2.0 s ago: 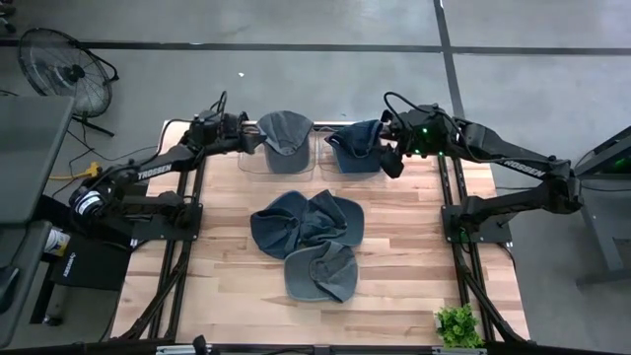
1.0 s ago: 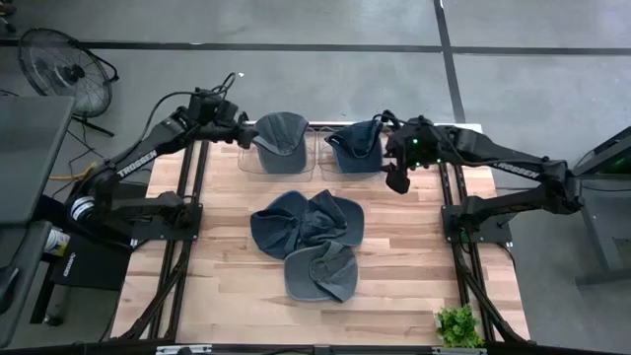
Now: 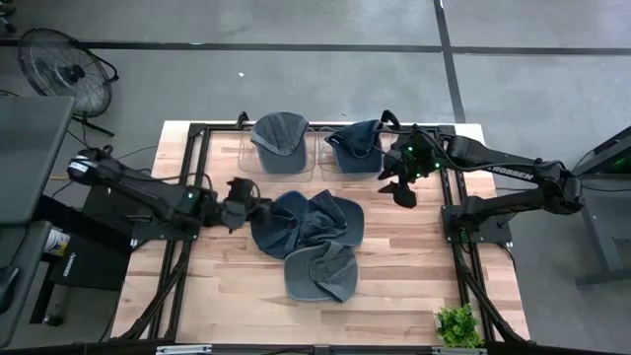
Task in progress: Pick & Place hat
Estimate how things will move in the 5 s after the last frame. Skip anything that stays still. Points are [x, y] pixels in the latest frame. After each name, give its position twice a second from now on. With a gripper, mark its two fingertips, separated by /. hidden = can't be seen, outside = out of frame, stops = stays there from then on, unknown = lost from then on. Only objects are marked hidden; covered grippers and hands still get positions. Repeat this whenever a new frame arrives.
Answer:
gray baseball cap: [321, 272] [321, 272] [321, 272] [321, 272] [321, 272] [321, 272] [321, 273] [319, 277] [316, 274] [319, 227] [321, 180]
robot's left gripper: [273, 200]/[278, 203] [291, 242]/[296, 245] [295, 247]/[298, 254] [297, 243]/[298, 252] [298, 247]/[298, 257] [296, 250]/[297, 262] [296, 254]/[296, 258] [295, 260]/[295, 260] [297, 258]/[297, 258] [292, 215]/[293, 215] [287, 178]/[288, 178]
robot's right gripper: [377, 192]/[376, 180] [379, 198]/[377, 189] [382, 205]/[379, 194] [383, 204]/[382, 193] [382, 207]/[382, 195] [382, 207]/[382, 195] [382, 207]/[382, 195] [382, 207]/[382, 195] [391, 210]/[391, 199] [385, 201]/[384, 190] [370, 189]/[372, 179]

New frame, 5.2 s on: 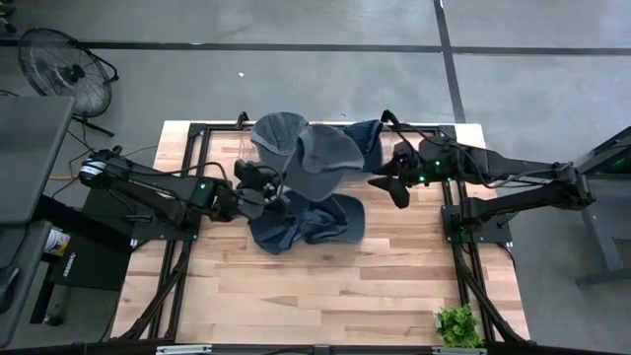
gray baseball cap: [322, 161] [318, 145] [315, 133] [321, 140] [327, 149] [328, 152] [328, 155] [327, 154] [327, 155] [322, 149] [315, 141]
robot's left gripper: [285, 170]/[285, 170] [279, 155]/[280, 155] [279, 153]/[279, 153] [284, 158]/[284, 158] [289, 164]/[289, 164] [290, 166]/[291, 166] [291, 166]/[291, 167] [291, 166]/[291, 167] [291, 166]/[292, 168] [289, 165]/[296, 171] [260, 138]/[273, 144]
robot's right gripper: [368, 182]/[370, 173] [364, 171]/[368, 162] [355, 156]/[358, 148] [366, 131]/[366, 127] [367, 121]/[365, 113] [357, 128]/[355, 115] [343, 144]/[341, 131] [334, 147]/[332, 138] [334, 138]/[334, 138] [340, 128]/[340, 128] [344, 122]/[344, 122]

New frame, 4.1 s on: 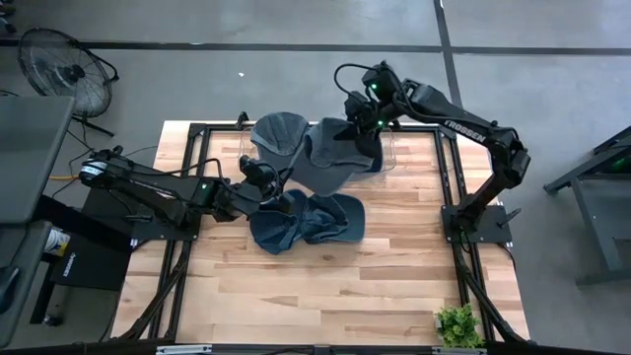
gray baseball cap: [327, 156] [320, 148] [314, 139] [307, 131] [296, 126] [297, 120] [300, 117] [303, 118] [307, 120] [303, 121] [287, 122]
robot's left gripper: [290, 166]/[292, 167] [284, 159]/[293, 166] [257, 136]/[271, 141] [238, 118]/[252, 125] [263, 125]/[272, 137] [278, 138]/[285, 150] [281, 135]/[289, 146] [274, 128]/[284, 138] [283, 134]/[284, 135] [277, 141]/[277, 141] [261, 143]/[261, 143]
robot's right gripper: [334, 137]/[334, 136] [342, 125]/[342, 125] [341, 123]/[341, 123] [304, 117]/[304, 117] [290, 108]/[290, 108] [294, 101]/[294, 101] [294, 104]/[294, 104] [299, 103]/[299, 103] [300, 105]/[300, 105] [305, 102]/[305, 95] [339, 93]/[343, 80]

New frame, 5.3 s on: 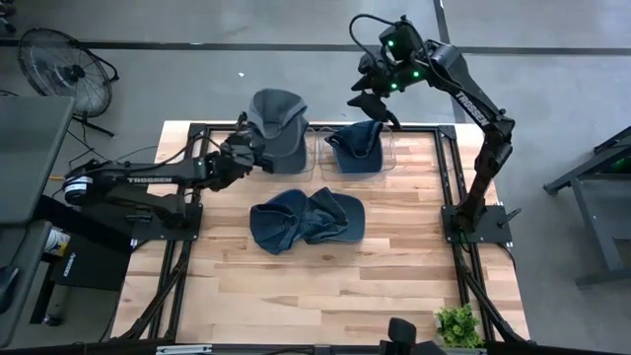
gray baseball cap: [277, 122] [279, 129] [283, 133] [286, 136] [286, 138] [284, 139] stops
robot's left gripper: [264, 143]/[264, 143] [269, 148]/[269, 148] [273, 152]/[273, 152] [272, 154]/[275, 154] [266, 151]/[270, 152] [261, 144]/[264, 146] [259, 143]/[262, 145] [270, 167]/[272, 169] [275, 194]/[277, 196] [293, 213]/[294, 215] [317, 229]/[319, 231]
robot's right gripper: [348, 104]/[351, 90] [349, 105]/[352, 92] [349, 105]/[352, 92] [349, 105]/[352, 92] [350, 106]/[353, 93] [350, 107]/[353, 94] [345, 123]/[347, 110] [337, 175]/[337, 162] [352, 207]/[351, 193] [362, 224]/[363, 210] [362, 212]/[368, 204]

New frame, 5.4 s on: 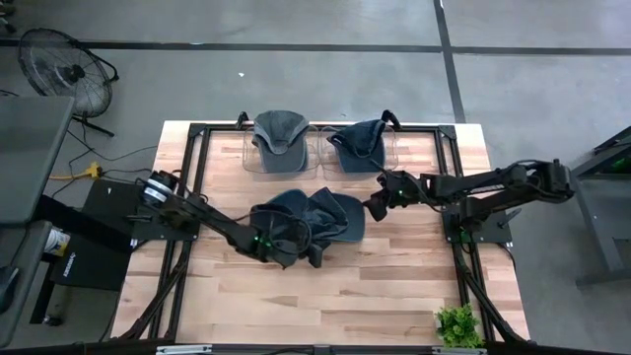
dark blue baseball cap: [332, 217] [332, 217] [333, 218] [333, 220] [332, 221] [333, 222] [340, 217] [355, 180] [363, 150] [367, 137] [360, 136]
robot's left gripper: [327, 241]/[330, 242] [326, 240]/[329, 241] [321, 241]/[323, 242] [318, 244]/[320, 245] [316, 246]/[318, 248] [320, 250]/[323, 252] [322, 233]/[325, 235] [324, 209]/[326, 210] [334, 183]/[336, 184] [332, 162]/[337, 165] [328, 153]/[334, 155]
robot's right gripper: [361, 204]/[369, 197] [358, 206]/[365, 200] [357, 203]/[365, 196] [349, 213]/[356, 207] [350, 220]/[353, 216] [352, 221]/[352, 221] [361, 219]/[361, 219] [380, 188]/[380, 188] [390, 165]/[390, 164] [393, 154]/[393, 154] [385, 152]/[385, 152]

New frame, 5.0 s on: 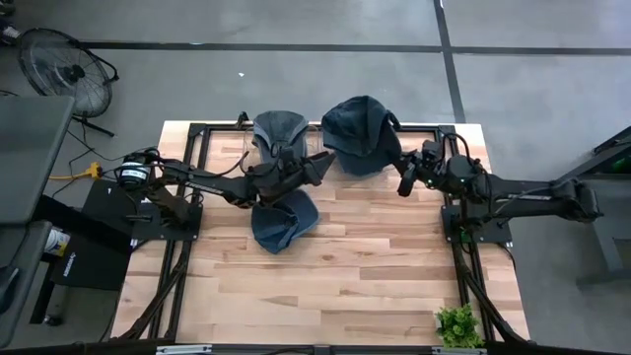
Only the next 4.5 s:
dark blue baseball cap: [360, 136] [352, 140] [347, 143] [347, 145] [349, 150] [350, 154] [357, 157] [365, 156] [364, 152] [364, 148]
robot's left gripper: [328, 153]/[334, 155] [323, 149]/[330, 150] [323, 149]/[325, 149] [324, 149]/[324, 149] [328, 153]/[328, 153] [331, 157]/[331, 158] [333, 155]/[334, 156] [342, 146]/[343, 147] stops
robot's right gripper: [385, 152]/[385, 152] [373, 157]/[373, 157] [372, 157]/[372, 157] [370, 161]/[371, 160] [379, 173]/[381, 166] [395, 160]/[399, 151] [390, 150]/[396, 138] [374, 151]/[383, 136] [364, 156]/[373, 143] [361, 151]/[366, 143]

